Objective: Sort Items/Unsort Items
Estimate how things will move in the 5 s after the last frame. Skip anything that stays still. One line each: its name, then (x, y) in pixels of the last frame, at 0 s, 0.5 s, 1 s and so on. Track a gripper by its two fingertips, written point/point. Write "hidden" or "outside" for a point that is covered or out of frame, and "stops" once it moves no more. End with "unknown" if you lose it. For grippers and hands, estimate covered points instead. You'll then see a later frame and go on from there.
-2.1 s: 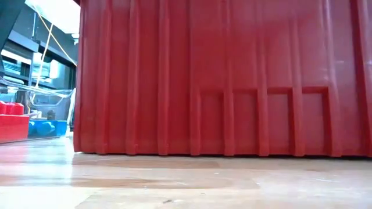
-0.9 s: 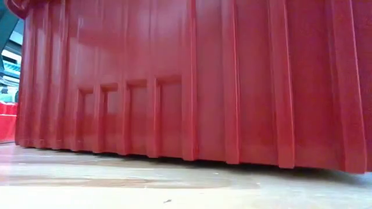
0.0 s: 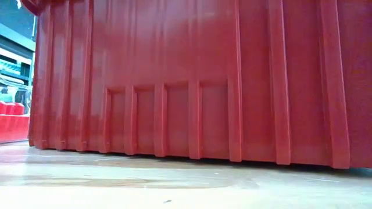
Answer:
red ribbed plastic bin: (205, 80) (206, 81) (206, 81) (205, 82) (211, 81) (227, 82) (236, 83) stops
black robot gripper: outside outside outside (55, 67)/(73, 61) (74, 67)/(94, 59) (112, 74)/(132, 63) (129, 78)/(149, 67) (131, 78)/(151, 67) (133, 78)/(153, 67) (132, 78)/(152, 67) (127, 68)/(148, 56)

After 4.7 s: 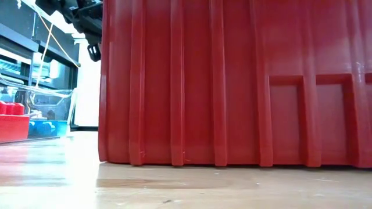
black robot gripper: (131, 78)/(151, 67) (125, 61)/(145, 49) (122, 32)/(142, 20) outside outside outside outside outside outside outside outside

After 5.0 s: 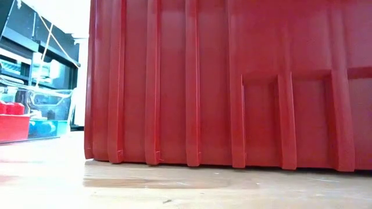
red ribbed plastic bin: (231, 84) (231, 84) (231, 84) (233, 84) (204, 92) (199, 94) (196, 97) (192, 100) (190, 102) (187, 103) (186, 104)

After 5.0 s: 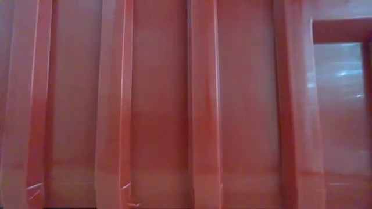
red ribbed plastic bin: (186, 104) (186, 105) (186, 105) (188, 100) (191, 95) (191, 95) stops

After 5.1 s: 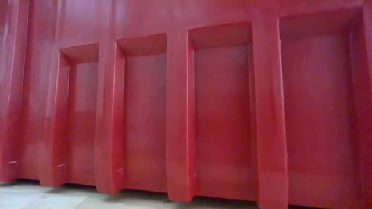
red ribbed plastic bin: (191, 98) (191, 98) (187, 103) stops

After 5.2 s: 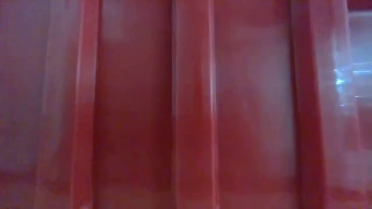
red ribbed plastic bin: (186, 105) (196, 101) (206, 97) (215, 93) (215, 93) (214, 93) (224, 89) (224, 89) (223, 89) (216, 88) (210, 87)

